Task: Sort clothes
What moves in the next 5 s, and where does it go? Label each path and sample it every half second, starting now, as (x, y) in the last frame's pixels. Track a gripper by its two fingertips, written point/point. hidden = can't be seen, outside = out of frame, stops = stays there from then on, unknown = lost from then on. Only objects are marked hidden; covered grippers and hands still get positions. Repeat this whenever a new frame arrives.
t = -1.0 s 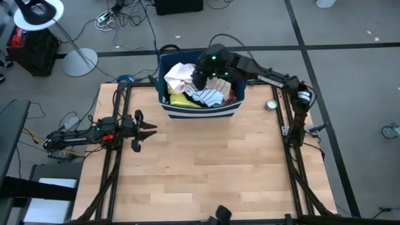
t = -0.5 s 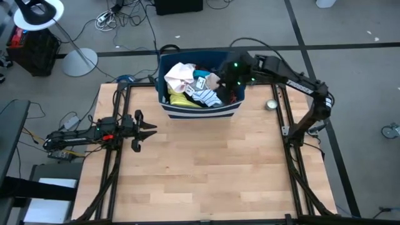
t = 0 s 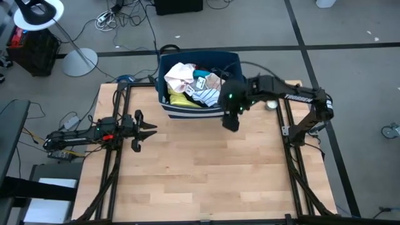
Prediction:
robot's right gripper: (222, 120)/(224, 111) (237, 150)/(238, 142) (231, 148)/(232, 141) (239, 136)/(238, 129) (245, 132)/(244, 125) (248, 129)/(247, 122) (247, 129)/(247, 122) (247, 120)/(250, 114) stops

